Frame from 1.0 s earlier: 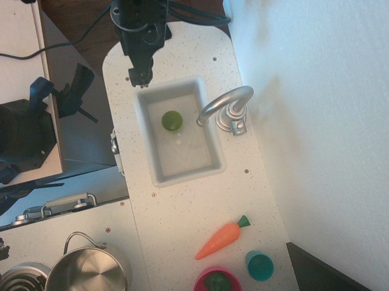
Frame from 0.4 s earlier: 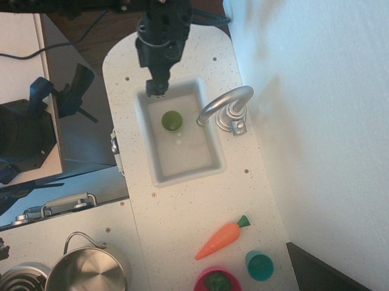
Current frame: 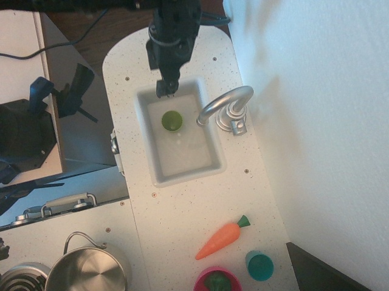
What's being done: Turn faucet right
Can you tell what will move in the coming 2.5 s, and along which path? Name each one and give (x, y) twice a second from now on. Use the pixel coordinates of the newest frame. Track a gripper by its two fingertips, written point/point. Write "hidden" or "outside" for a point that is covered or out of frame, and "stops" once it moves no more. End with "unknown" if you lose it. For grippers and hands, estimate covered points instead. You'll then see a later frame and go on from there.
silver curved faucet: (226, 110) (231, 109) (239, 110) (243, 111) stops
black robot gripper: (160, 97)/(172, 95) (193, 136)/(208, 140) (223, 178)/(239, 186) (234, 194)/(251, 205) stops

